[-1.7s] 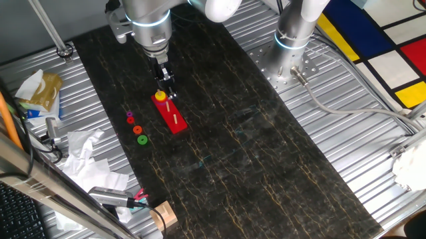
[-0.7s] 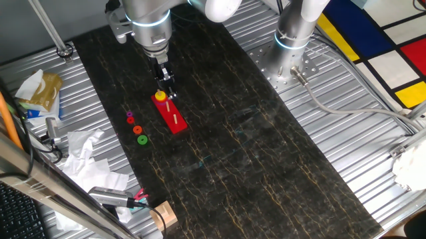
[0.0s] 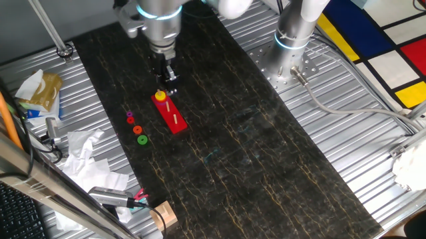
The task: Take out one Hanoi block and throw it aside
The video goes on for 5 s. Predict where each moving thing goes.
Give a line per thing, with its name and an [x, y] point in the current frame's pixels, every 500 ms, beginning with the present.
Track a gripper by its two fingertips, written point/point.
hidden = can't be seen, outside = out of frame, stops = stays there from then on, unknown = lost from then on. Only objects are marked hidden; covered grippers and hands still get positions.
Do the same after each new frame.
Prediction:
gripper: [170, 95]/[158, 80] [165, 91]/[162, 87] [163, 89]/[163, 89] [162, 89]/[162, 89] [161, 89]/[161, 89] [160, 90]/[160, 90] [160, 90]/[160, 90] [158, 90]/[158, 90] stops

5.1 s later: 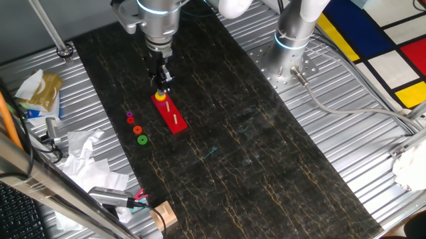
gripper: [159, 92]/[156, 89] [159, 96]/[152, 89] [157, 96]/[153, 92] [155, 94]/[152, 91] [153, 92]/[149, 89] [148, 93]/[144, 88] [150, 94]/[143, 87] stops

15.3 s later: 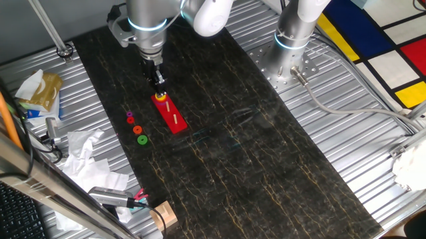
gripper: [158, 97]/[150, 86] [158, 99]/[150, 89] [161, 99]/[152, 88] [161, 99]/[153, 89] [162, 100]/[154, 90] [161, 100]/[156, 93] stops

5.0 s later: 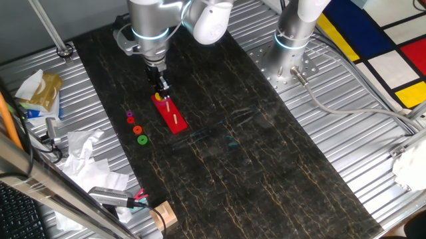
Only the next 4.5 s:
yellow Hanoi disc: [160, 96] [160, 96] [160, 96] [160, 96] [160, 96] [161, 94] [161, 91] [161, 88] [160, 86] [158, 86]
gripper: [162, 100]/[157, 93] [162, 100]/[157, 93] [162, 100]/[157, 93] [162, 100]/[157, 94] [162, 99]/[157, 94] [162, 97]/[157, 92] [162, 94]/[158, 88] [163, 92]/[158, 86] [162, 90]/[157, 84] [159, 89]/[154, 84]

